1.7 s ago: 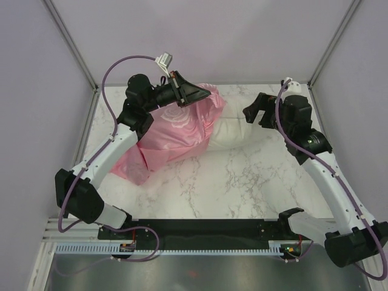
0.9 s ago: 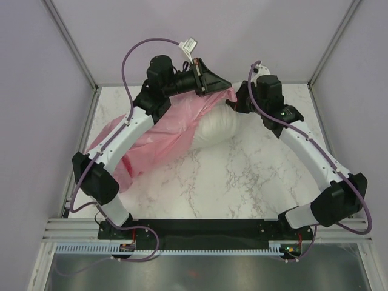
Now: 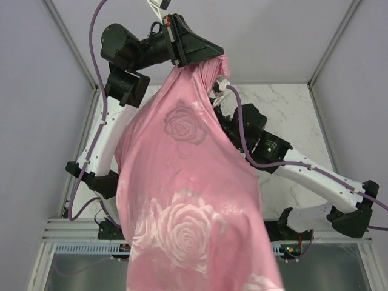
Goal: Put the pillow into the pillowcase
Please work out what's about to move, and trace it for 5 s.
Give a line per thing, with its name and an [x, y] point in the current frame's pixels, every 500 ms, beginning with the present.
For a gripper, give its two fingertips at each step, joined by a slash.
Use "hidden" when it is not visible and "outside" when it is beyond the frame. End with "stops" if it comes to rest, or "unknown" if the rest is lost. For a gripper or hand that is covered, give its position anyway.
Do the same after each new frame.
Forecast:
white pillow: hidden [250, 79] [252, 76] [213, 120] [209, 142] [211, 150] [211, 150] [211, 150] [207, 150] [199, 145] [191, 143]
pink pillowcase: [193, 188] [196, 149] [200, 83] [165, 104] [166, 113] [167, 116] [167, 116] [167, 117] [166, 116] [165, 112] [159, 106]
robot's left gripper: [223, 47]/[223, 47] [226, 43]/[226, 43] [212, 76]/[212, 76] [180, 147]/[180, 147] [170, 156]/[172, 156] [160, 149]/[175, 151] [179, 127]/[200, 135] [188, 114]/[198, 118] [207, 118]/[207, 118] [233, 128]/[233, 128] [257, 155]/[257, 155]
robot's right gripper: [173, 119]/[173, 119] [228, 83]/[228, 83] [205, 95]/[205, 95] [178, 181]/[182, 173] [197, 196]/[210, 185] [228, 178]/[242, 181] [240, 170]/[252, 179] [243, 155]/[251, 168] [234, 154]/[235, 154] [217, 143]/[217, 143] [211, 141]/[211, 141]

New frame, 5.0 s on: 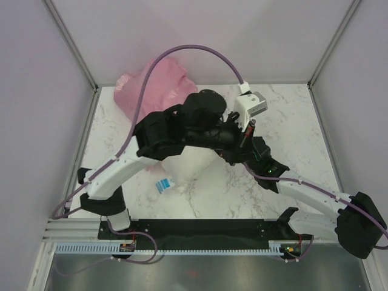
white pillow: [191, 142] [198, 146] [200, 147] [200, 147] [248, 133] [305, 105] [231, 128] [207, 159] [204, 149] [205, 156] [221, 163]
pink pillowcase: [159, 106] [162, 109] [162, 110] [162, 110] [188, 127] [284, 148] [259, 129] [251, 124] [267, 124] [270, 123] [275, 121]
robot's left gripper: [259, 155]/[259, 155] [205, 131]/[226, 146] [182, 129]/[201, 140] [180, 132]/[180, 132] [226, 134]/[226, 134] [311, 110]/[311, 110] [196, 155]/[196, 155] [173, 169]/[173, 169] [170, 149]/[172, 148] [140, 141]/[155, 131] [174, 143]/[191, 140]
robot's right gripper: [209, 142]/[209, 142] [220, 142]/[221, 142] [220, 144]/[220, 144] [219, 145]/[220, 145] [243, 123]/[243, 123] [326, 70]/[326, 70] [190, 149]/[191, 149] [139, 196]/[156, 176] [210, 122]/[230, 118] [232, 114]/[246, 111] [240, 115]/[248, 113]

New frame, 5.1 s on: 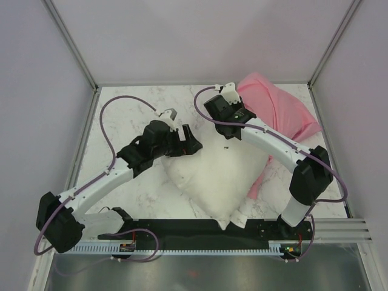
white pillow: [226, 164] [231, 162] [229, 158] [230, 158] [235, 157] [243, 155] [240, 153] [230, 156] stops
pink pillowcase: [276, 120] [281, 118] [284, 117] [284, 117] [286, 117] [294, 117] [288, 118] [290, 144] stops
robot's left gripper: [183, 146]/[200, 145] [195, 138]/[212, 136] [186, 113]/[205, 110] [211, 132]/[229, 133] [227, 134]/[242, 130] [229, 132]/[243, 128] [225, 129]/[242, 127] [219, 128]/[236, 126] [208, 131]/[225, 131] [199, 134]/[217, 134] [192, 133]/[211, 134]
robot's right gripper: [246, 114]/[248, 114] [247, 113]/[247, 113] [240, 116]/[253, 113] [256, 117]/[271, 113] [260, 118]/[273, 115] [276, 111]/[276, 111] [256, 112]/[256, 112] [248, 130]/[248, 130] [249, 134]/[262, 132] [250, 129]/[262, 125] [262, 120]/[272, 116]

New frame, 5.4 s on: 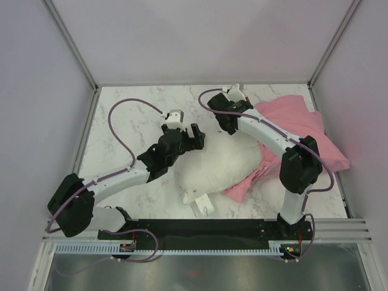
white pillow: [227, 158] [207, 164] [207, 165] [223, 166] [224, 169] [212, 167] [204, 164] [206, 160] [207, 158] [202, 158] [201, 157]
pink pillowcase: [291, 145] [268, 141] [267, 140] [257, 118] [271, 125] [273, 154] [271, 169] [274, 157] [276, 152] [272, 156] [271, 153]
robot's left gripper: [184, 134]/[203, 134] [157, 149]/[174, 144] [154, 165]/[170, 160] [191, 162]/[208, 161] [190, 153]/[209, 151] [179, 132]/[198, 130] [156, 160]/[173, 158] [167, 168]/[181, 165] [166, 165]/[180, 162] [181, 166]/[197, 166] [182, 164]/[200, 164]
robot's right gripper: [261, 117]/[261, 117] [235, 123]/[235, 123] [231, 123]/[231, 123] [208, 135]/[208, 135] [207, 145]/[207, 145] [216, 152]/[216, 152] [222, 133]/[222, 133] [218, 126]/[227, 127] [234, 159]/[245, 157] [212, 165]/[212, 165] [210, 153]/[210, 153]

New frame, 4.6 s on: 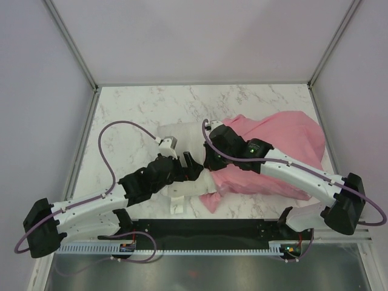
pink pillowcase: [270, 158] [272, 152] [268, 146] [266, 151] [265, 148] [267, 144] [263, 143] [259, 141] stops
robot's left gripper: [186, 166]/[203, 167] [184, 164]/[202, 165] [186, 164]/[204, 170] [171, 148]/[192, 157] [216, 155]/[218, 156] [231, 145]/[231, 145] [220, 138]/[221, 138] [170, 135]/[173, 134] [156, 148]/[172, 144] [165, 155]/[179, 152] [168, 156]/[182, 153]
robot's right gripper: [203, 166]/[203, 166] [216, 143]/[216, 143] [217, 136]/[217, 136] [226, 136]/[226, 136] [228, 126]/[228, 126] [217, 129]/[217, 129] [217, 128]/[217, 128] [204, 149]/[204, 149] [219, 146]/[233, 142] [197, 114]/[212, 108] [216, 119]/[225, 114]

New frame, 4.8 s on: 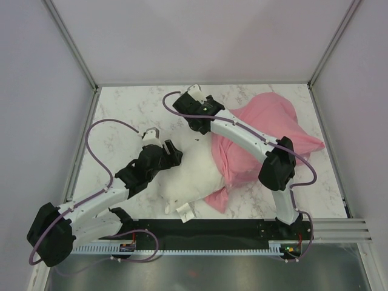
white pillow: [198, 165] [199, 166] [203, 167] [213, 171] [220, 169] [227, 167] [233, 166] [227, 176] [227, 184] stops
pink pillowcase: [259, 142] [257, 138] [255, 132] [262, 129] [252, 124] [242, 119] [234, 116] [235, 122] [239, 130] stops
robot's left gripper: [167, 156]/[181, 153] [168, 156]/[182, 153] [175, 153]/[189, 152] [182, 157]/[199, 159] [146, 144]/[162, 137] [192, 152]/[197, 150] [201, 158]/[206, 157] [181, 158]/[197, 156] [170, 158]/[186, 157] [190, 166]/[199, 168] [198, 169]/[198, 169]
robot's right gripper: [211, 122]/[222, 115] [217, 119]/[217, 119] [188, 129]/[188, 129] [211, 123]/[211, 123] [210, 125]/[210, 125] [195, 132]/[195, 132] [196, 135]/[196, 135] [211, 143]/[211, 143] [216, 138]/[216, 138] [220, 135]/[220, 135] [198, 156]/[216, 142]

